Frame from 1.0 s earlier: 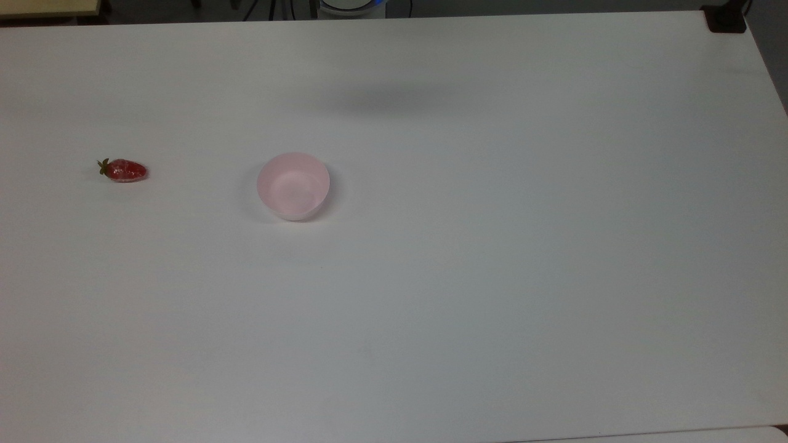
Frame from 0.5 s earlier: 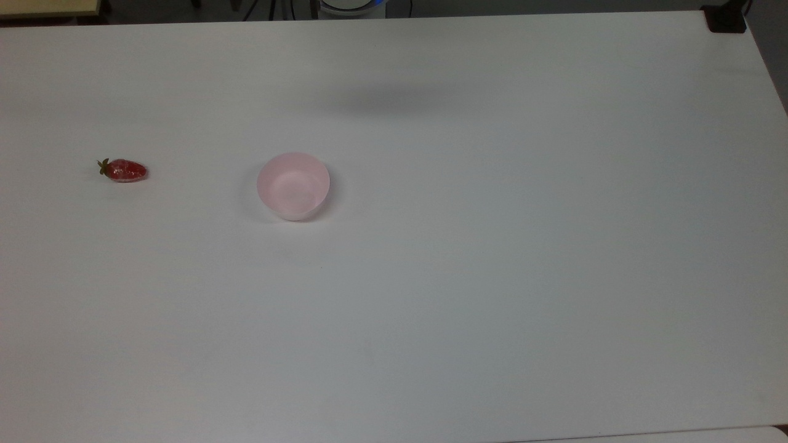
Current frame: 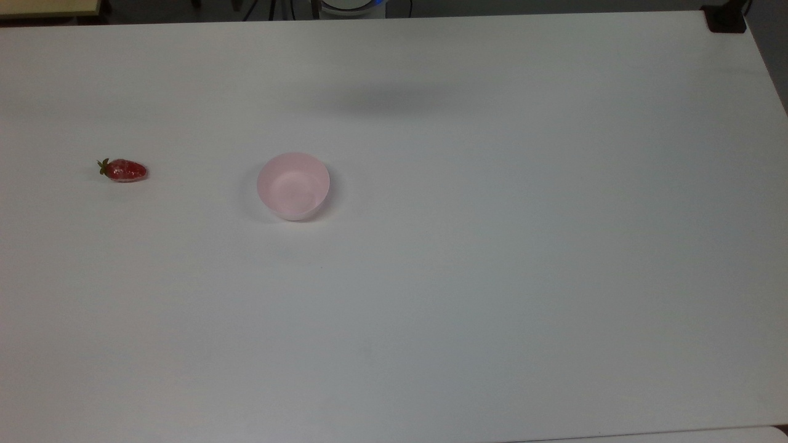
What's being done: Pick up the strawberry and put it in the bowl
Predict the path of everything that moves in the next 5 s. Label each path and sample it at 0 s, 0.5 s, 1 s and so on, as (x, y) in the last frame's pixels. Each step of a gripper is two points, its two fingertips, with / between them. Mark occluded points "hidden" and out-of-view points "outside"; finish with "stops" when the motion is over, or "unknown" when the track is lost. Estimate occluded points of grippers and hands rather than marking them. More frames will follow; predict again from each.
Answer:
red strawberry: (123, 170) (123, 170) (123, 170) (123, 170) (123, 170) (124, 170) (131, 180) (158, 191) (287, 191) (288, 189) (288, 183)
gripper: (239, 8)/(311, 13) (223, 8)/(295, 10) (136, 7)/(208, 14) (67, 60)/(122, 77) (76, 110)/(114, 133) (112, 152)/(135, 184) (132, 171)/(147, 192) (161, 186)/(175, 198) (287, 180)/(307, 188) (283, 177)/(305, 186) (253, 129)/(307, 149)

